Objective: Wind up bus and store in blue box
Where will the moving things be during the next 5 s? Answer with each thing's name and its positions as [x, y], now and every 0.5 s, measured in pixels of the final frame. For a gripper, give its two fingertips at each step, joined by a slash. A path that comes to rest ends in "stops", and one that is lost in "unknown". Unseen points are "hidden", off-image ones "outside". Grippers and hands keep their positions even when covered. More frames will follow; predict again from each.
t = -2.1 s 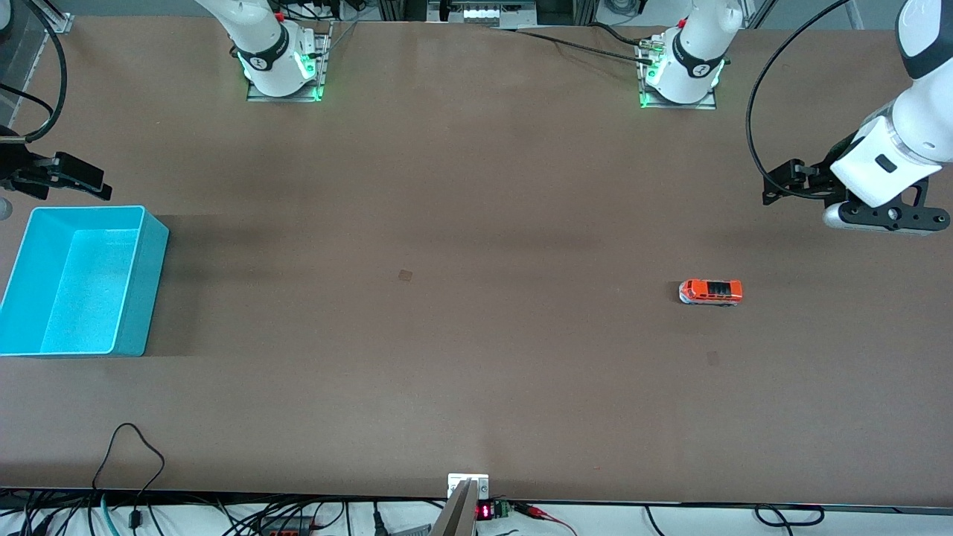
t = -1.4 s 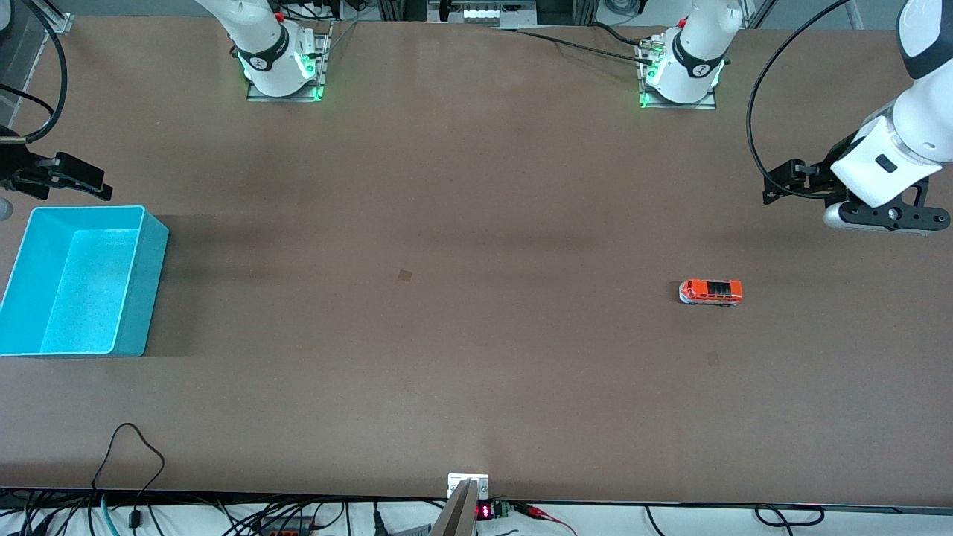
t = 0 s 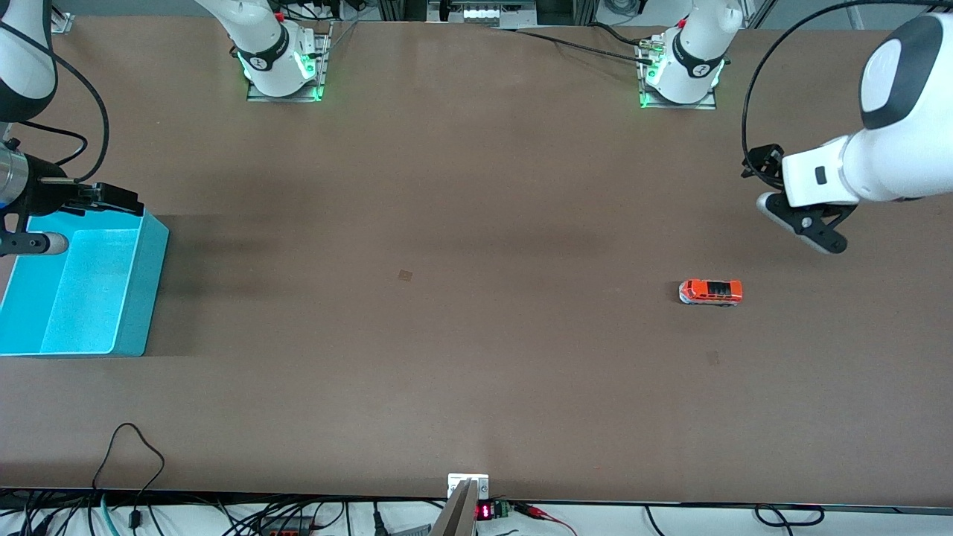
orange toy bus: [710, 292] [710, 292] [710, 292] [710, 292] [726, 292] [743, 293] [759, 293] [774, 295] [788, 296] [786, 295] [737, 295]
robot's left gripper: [748, 172]/[790, 200] [737, 222]/[763, 262] [720, 254]/[731, 294] [716, 273]/[722, 309] [712, 282]/[715, 302] [713, 282]/[716, 302] [759, 283]/[762, 303] [791, 284]/[795, 305] [794, 285]/[799, 305] [794, 282]/[800, 307] [804, 271]/[812, 309]

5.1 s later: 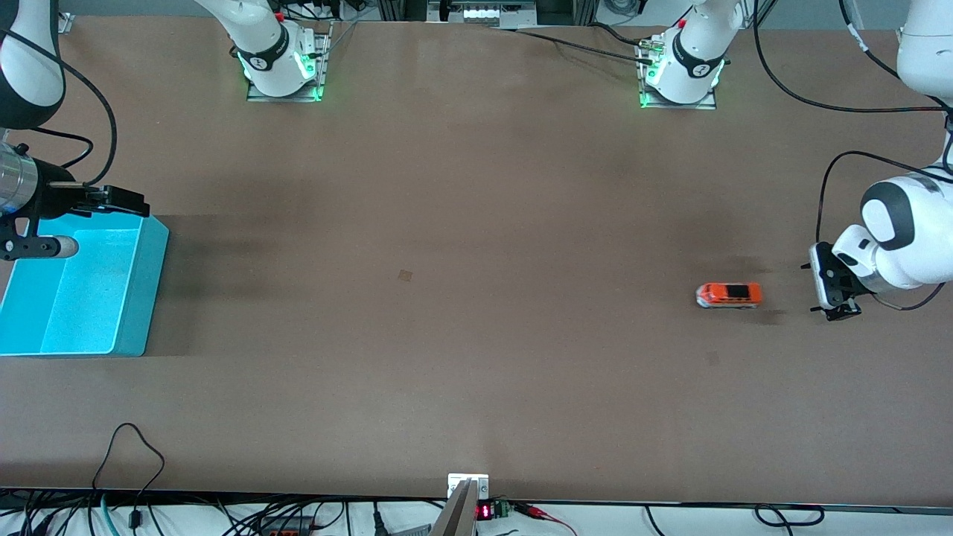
orange toy bus: [730, 295] [613, 293] [449, 292] [284, 290] [185, 289] stops
robot's left gripper: [805, 269]/[814, 308] [814, 252]/[825, 292] [817, 229]/[835, 269] [800, 209]/[827, 247] [763, 192]/[805, 221] [747, 187]/[799, 207] [754, 203]/[811, 208] [762, 198]/[819, 200] [757, 194]/[814, 197] stops
robot's right gripper: [92, 211]/[144, 211] [92, 211]/[144, 211] [93, 210]/[145, 209] [93, 209]/[145, 209] [93, 209]/[145, 209] [95, 211]/[147, 204] [122, 229]/[168, 212] [154, 258]/[185, 226] [154, 280]/[175, 241] [157, 291]/[175, 253] [170, 302]/[185, 265]

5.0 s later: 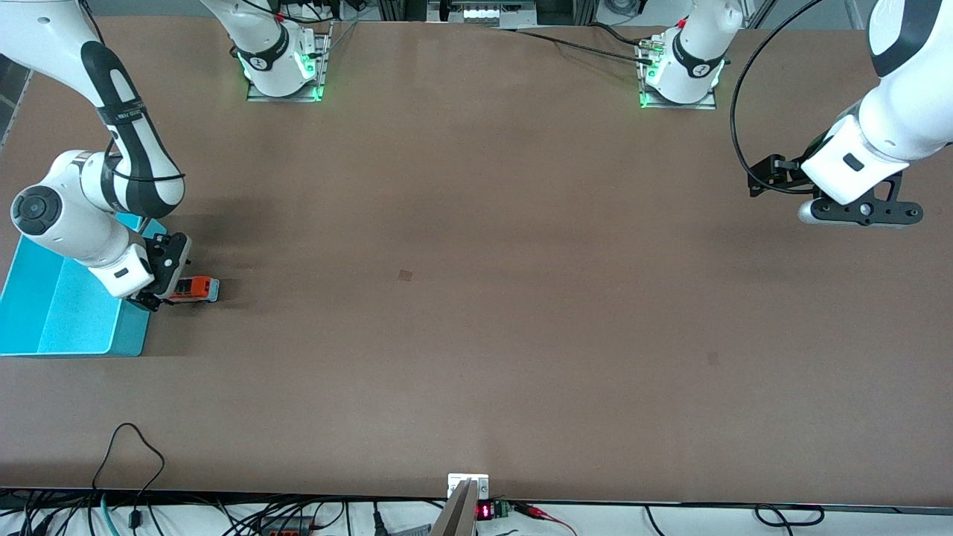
orange toy bus: [186, 289] [186, 289] [186, 289] [172, 282] [151, 271] [129, 260] [87, 257] [73, 253] [88, 248] [94, 247] [97, 247]
robot's right gripper: [170, 302]/[185, 265] [176, 305]/[187, 268] [181, 307]/[192, 271] [186, 301]/[193, 280] [194, 304]/[206, 283] [136, 273]/[159, 257] [58, 253]/[85, 246] [70, 258]/[95, 256] [82, 249]/[105, 249] [86, 249]/[110, 250] [63, 254]/[104, 255]

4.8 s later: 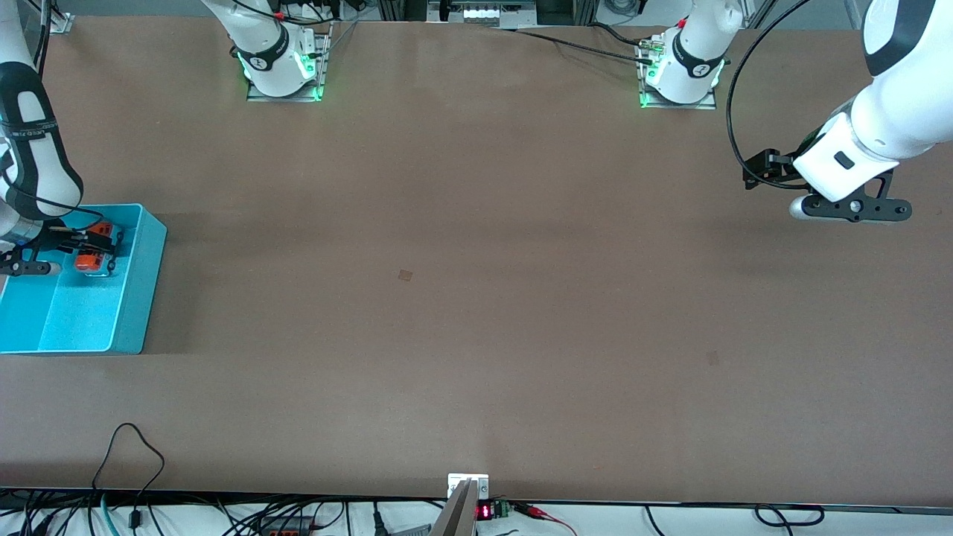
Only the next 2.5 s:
robot's right gripper: [75, 250]/[112, 250] [30, 260]/[75, 261] [11, 249]/[62, 246] [27, 209]/[83, 205] [50, 199]/[107, 197] [76, 208]/[133, 203]

